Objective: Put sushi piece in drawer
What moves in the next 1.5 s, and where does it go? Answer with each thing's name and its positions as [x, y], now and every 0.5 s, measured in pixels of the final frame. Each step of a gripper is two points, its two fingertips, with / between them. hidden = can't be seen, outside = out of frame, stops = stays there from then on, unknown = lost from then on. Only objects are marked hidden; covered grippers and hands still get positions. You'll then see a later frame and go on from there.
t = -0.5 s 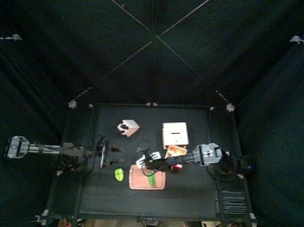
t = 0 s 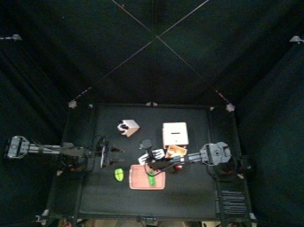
right gripper: [148, 168]/[158, 165] [161, 168]/[172, 165] [168, 168]/[179, 166] [170, 170]/[181, 168]

